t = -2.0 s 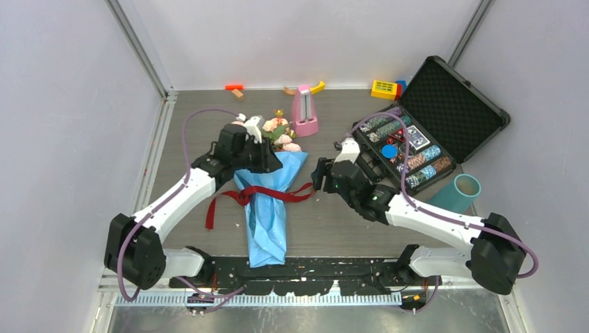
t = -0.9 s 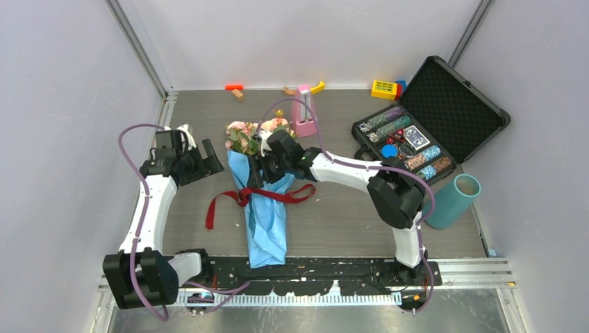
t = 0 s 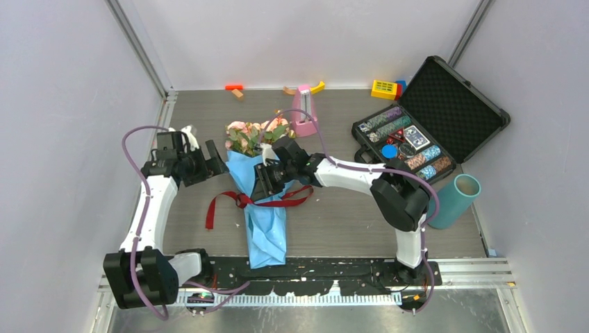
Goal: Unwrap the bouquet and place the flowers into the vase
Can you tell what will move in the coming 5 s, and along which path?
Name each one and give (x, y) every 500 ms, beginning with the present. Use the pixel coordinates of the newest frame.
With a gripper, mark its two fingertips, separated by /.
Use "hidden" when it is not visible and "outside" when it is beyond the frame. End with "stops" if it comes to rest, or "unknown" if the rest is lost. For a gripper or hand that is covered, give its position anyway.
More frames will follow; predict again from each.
red ribbon: (254, 201) (254, 201) (254, 201) (254, 201) (254, 200) (254, 197) (262, 198) (279, 198) (287, 197) stops
blue wrapping paper: (266, 202) (266, 202) (266, 202) (266, 202) (266, 202) (266, 202) (267, 202) (270, 204) (277, 205) (277, 206) (273, 202)
robot's left gripper: (206, 178)/(228, 169) (233, 185)/(243, 177) (248, 177)/(249, 176) (249, 177)/(249, 176) (249, 176)/(249, 176) (249, 177)/(249, 177) (248, 175)/(249, 174) (273, 174)/(274, 174) (316, 179)/(316, 179) (317, 176)/(335, 178) (271, 166)/(294, 167)
robot's right gripper: (251, 201)/(255, 199) (255, 205)/(256, 204) (255, 202)/(264, 196) (256, 203)/(267, 193) (260, 199)/(260, 199) (276, 184)/(276, 184) (323, 162)/(323, 162) (353, 165)/(357, 166) (352, 156)/(371, 164) (342, 174)/(360, 181) (319, 188)/(335, 192)

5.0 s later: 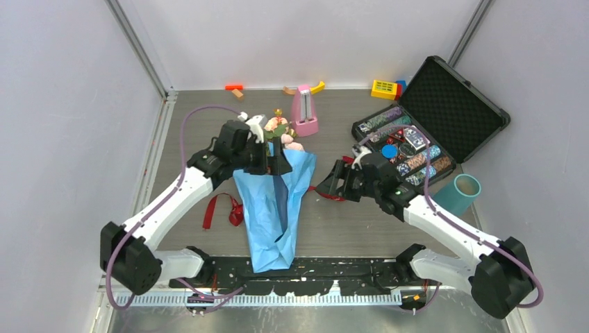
blue wrapping paper: (273, 202) (271, 201) (271, 201) (275, 200) (283, 195) (290, 189) (295, 187) stops
peach rose stem with yellow bud: (271, 159) (271, 159) (271, 159) (271, 157) (269, 152) (267, 148) stops
robot's left gripper: (268, 167)/(291, 167) (227, 180)/(250, 170) (237, 194)/(254, 181) (249, 189)/(249, 188) (249, 177)/(249, 177) (246, 172)/(247, 172) (242, 169)/(244, 167) (232, 158)/(248, 149) (270, 171)/(290, 169) (279, 178)/(292, 178) (291, 181)/(291, 181)
robot's right gripper: (317, 189)/(333, 193) (282, 190)/(299, 188) (280, 183)/(282, 182) (318, 173)/(318, 173) (343, 166)/(343, 166) (354, 182)/(354, 182) (358, 187)/(361, 188) (361, 176)/(378, 182) (364, 166)/(383, 172) (349, 171)/(367, 175) (344, 173)/(361, 176)

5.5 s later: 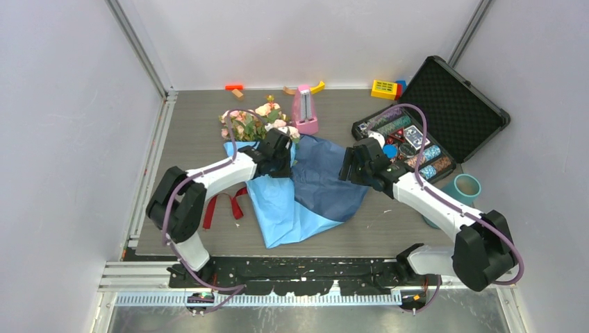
blue wrapping paper: (299, 188) (299, 188) (296, 188) (288, 187) (278, 190) (276, 191) (275, 192) (275, 193) (275, 193) (273, 192) (272, 189)
robot's left gripper: (290, 174)/(291, 174) (282, 169)/(283, 169) (247, 177)/(247, 177) (219, 196)/(220, 195) (198, 205)/(198, 204) (190, 213)/(191, 211) (182, 192)/(200, 177) (227, 188)/(244, 175) (235, 190)/(251, 176) (232, 194)/(248, 181) (231, 189)/(247, 175)
robot's right gripper: (341, 174)/(358, 178) (334, 175)/(350, 179) (337, 178)/(353, 182) (341, 183)/(356, 188) (342, 183)/(358, 188) (343, 182)/(358, 187) (335, 175)/(351, 179) (348, 169)/(366, 176) (365, 173)/(383, 182) (365, 176)/(366, 177) (357, 154)/(357, 154)

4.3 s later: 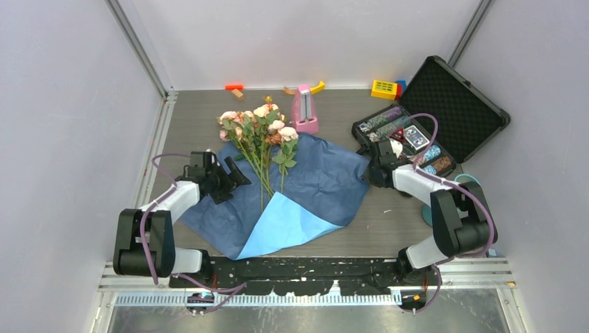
blue wrapping paper: (274, 193) (271, 189) (274, 189) (277, 190) (278, 190) (280, 191) (279, 192) (279, 195) (283, 203) stops
robot's left gripper: (232, 195)/(249, 181) (231, 190)/(247, 176) (237, 183)/(252, 171) (265, 190)/(281, 185) (282, 202)/(291, 200) (299, 216)/(307, 219) (307, 240)/(316, 247) (298, 234)/(309, 246) (279, 249)/(295, 255) (273, 258)/(288, 258) (266, 258)/(284, 258)
robot's right gripper: (366, 178)/(370, 180) (357, 162)/(357, 162) (358, 144)/(360, 144) (356, 137)/(371, 142) (353, 138)/(368, 143) (359, 143)/(376, 148) (323, 168)/(338, 170) (313, 224)/(324, 225) (315, 249)/(326, 249) (321, 251)/(332, 251) (324, 252)/(336, 253)

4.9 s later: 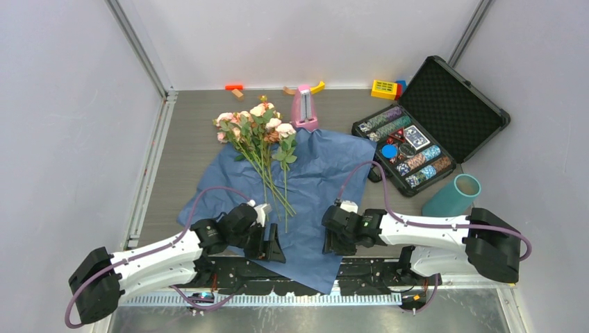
peach rose stem with yellow bud: (263, 145) (263, 145) (263, 145) (263, 145) (263, 145) (264, 146) (259, 137) (266, 127) (277, 116) (286, 119) (299, 121)
robot's left gripper: (270, 259)/(285, 259) (266, 216)/(290, 216) (251, 187)/(273, 184) (258, 186)/(267, 185) (262, 185)/(267, 185) (265, 184)/(266, 184) (263, 180)/(264, 179) (268, 173)/(269, 173) (280, 178)/(281, 178) (286, 183)/(286, 184) (285, 182)/(288, 183)
robot's right gripper: (324, 252)/(335, 253) (319, 230)/(335, 232) (325, 175)/(342, 179) (332, 166)/(348, 170) (332, 170)/(348, 174) (332, 170)/(348, 174) (332, 169)/(347, 173) (301, 156)/(316, 161) (276, 137)/(286, 142) (274, 131)/(277, 132) (280, 131)/(281, 131)

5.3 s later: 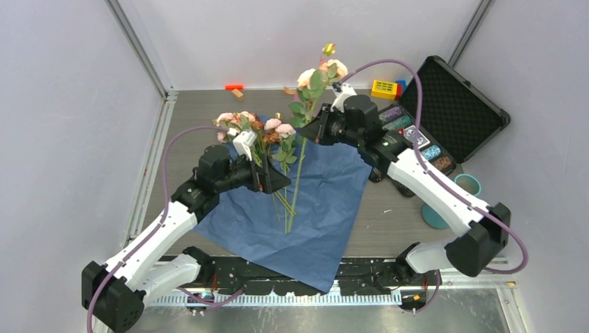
peach rose stem with yellow bud: (308, 121) (396, 97) (485, 74) (506, 81) (508, 96) (508, 115) (502, 134) (495, 148) (486, 140) stops
robot's left gripper: (273, 175)/(290, 179) (224, 158)/(249, 156) (214, 163)/(241, 163) (211, 163)/(239, 163) (211, 163)/(239, 163) (213, 164)/(240, 164) (216, 166)/(243, 167) (218, 167)/(244, 167) (219, 167)/(245, 167) (227, 176)/(251, 173) (241, 181)/(259, 171)
robot's right gripper: (302, 131)/(303, 131) (398, 111)/(398, 111) (483, 84)/(484, 85) (513, 85)/(514, 85) (519, 106)/(519, 106) (503, 139)/(504, 139) (494, 156)/(495, 157) (486, 163)/(494, 172) (473, 161)/(489, 176) (450, 150)/(469, 162) (403, 149)/(419, 155)

